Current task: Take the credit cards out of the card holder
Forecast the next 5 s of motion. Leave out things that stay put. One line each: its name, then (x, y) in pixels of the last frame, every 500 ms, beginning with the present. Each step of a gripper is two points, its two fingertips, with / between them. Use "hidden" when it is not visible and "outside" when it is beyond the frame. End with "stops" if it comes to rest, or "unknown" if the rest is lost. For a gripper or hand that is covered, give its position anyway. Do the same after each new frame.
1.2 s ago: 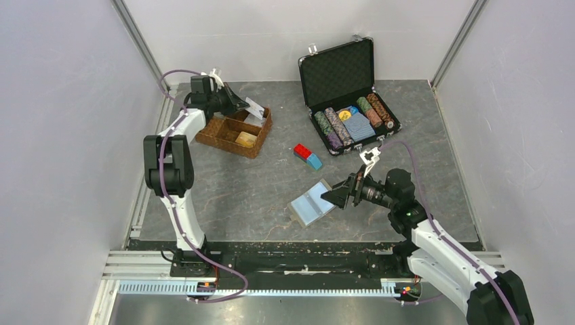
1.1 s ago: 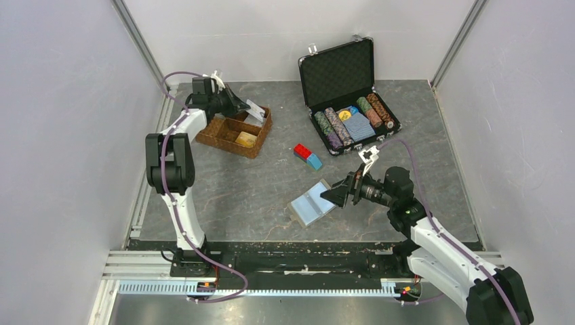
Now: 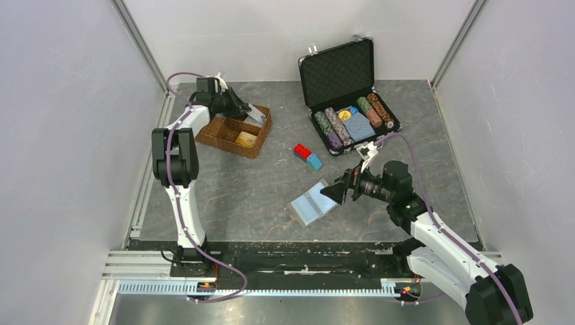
robot's left gripper: (250, 110)/(250, 110) (250, 112)/(251, 111) (246, 106)/(250, 103) (244, 109)/(249, 105) (276, 161)/(284, 160) (278, 209)/(286, 208) (288, 212)/(296, 211) (294, 220)/(295, 220) stops
robot's right gripper: (321, 190)/(334, 181) (321, 189)/(334, 180) (321, 189)/(335, 180) (322, 191)/(336, 184) (317, 202)/(329, 195) (320, 205)/(333, 198) (322, 205)/(335, 198) (320, 206)/(334, 199) (312, 209)/(325, 200) stops

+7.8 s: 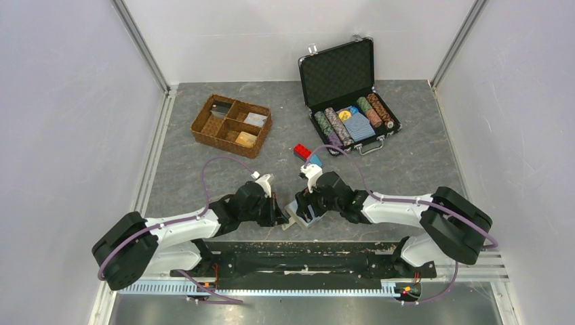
robot's left gripper: (288, 221)/(288, 221) (288, 220)/(288, 220) (287, 221)/(287, 221) (282, 222)/(282, 222) (283, 220)/(283, 220) (284, 220)/(284, 220) (284, 219)/(284, 219) (283, 220)/(283, 220) (282, 221)/(282, 221) (278, 222)/(278, 222) (276, 218)/(276, 218)
robot's right gripper: (297, 212)/(311, 201) (305, 207)/(316, 199) (316, 201)/(328, 194) (321, 196)/(332, 190) (299, 207)/(313, 196) (298, 219)/(311, 207) (300, 213)/(310, 205) (305, 209)/(316, 201) (305, 200)/(316, 193) (308, 199)/(314, 195) (315, 204)/(315, 204)

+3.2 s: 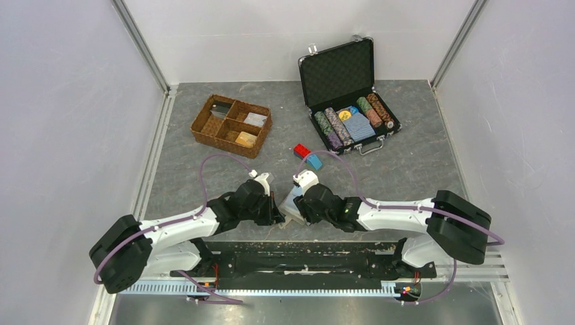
robot's right gripper: (302, 212)/(313, 204) (305, 208)/(316, 200) (308, 198)/(318, 192) (309, 200)/(314, 198) (321, 209)/(321, 209) (325, 213)/(330, 211) (311, 207)/(318, 203) (301, 205)/(310, 199) (301, 212)/(313, 205) (305, 214)/(314, 209) (299, 216)/(311, 208)

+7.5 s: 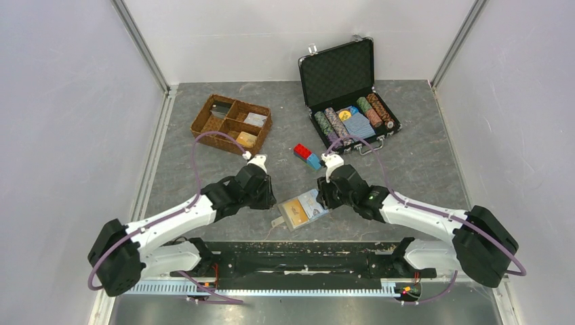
white credit card: (313, 205) (310, 204) (308, 204) (308, 204) (307, 204) (296, 205) (295, 197) (296, 194) (299, 203) (302, 220) (302, 222)
robot's left gripper: (271, 200)/(275, 201) (287, 203)/(292, 203) (291, 206)/(297, 206) (297, 207)/(302, 207) (303, 206)/(303, 206) (291, 203)/(291, 203) (284, 193)/(284, 193) (293, 196)/(293, 196) (292, 198)/(295, 199) (291, 201)/(296, 205) (298, 211)/(298, 211)
robot's right gripper: (318, 198)/(324, 195) (314, 200)/(319, 198) (313, 211)/(316, 210) (314, 213)/(316, 212) (314, 213)/(318, 211) (317, 202)/(325, 199) (311, 199)/(319, 194) (302, 202)/(306, 195) (305, 206)/(305, 206) (308, 223)/(308, 223) (308, 225)/(308, 225)

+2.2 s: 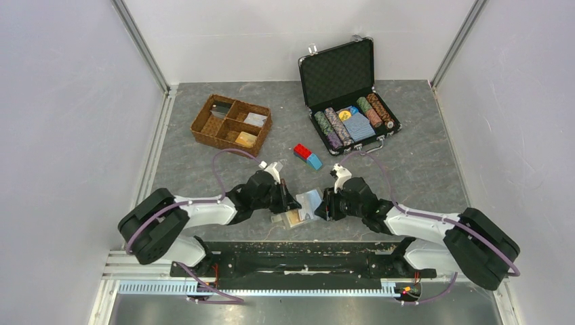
white credit card: (305, 206) (295, 202) (295, 195) (297, 196) (299, 209) (302, 221) (297, 214) (273, 174) (253, 135) (253, 122) (253, 110)
robot's left gripper: (300, 206)/(300, 206) (287, 200)/(287, 200) (288, 192)/(288, 192) (295, 197)/(295, 197) (289, 196)/(294, 197) (294, 206)/(298, 209) (298, 211)/(298, 211) (284, 178)/(284, 178) (241, 119)/(241, 119) (241, 105)/(241, 105) (246, 105)/(246, 105)
robot's right gripper: (315, 211)/(322, 209) (317, 200)/(325, 196) (306, 199)/(314, 193) (302, 203)/(304, 199) (306, 212)/(306, 212) (308, 224)/(308, 224) (308, 224)/(308, 223) (311, 214)/(318, 195) (312, 208)/(322, 191) stops

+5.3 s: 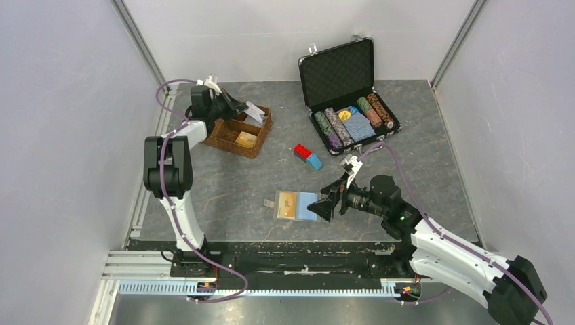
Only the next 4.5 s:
robot's left gripper: (247, 107)/(247, 107) (248, 107)/(248, 107) (251, 111)/(251, 111) (252, 110)/(252, 109) (251, 110)/(254, 107) (250, 110)/(254, 108) (249, 110)/(254, 108) (249, 110)/(253, 107) (244, 111)/(252, 107) (235, 108)/(244, 103)

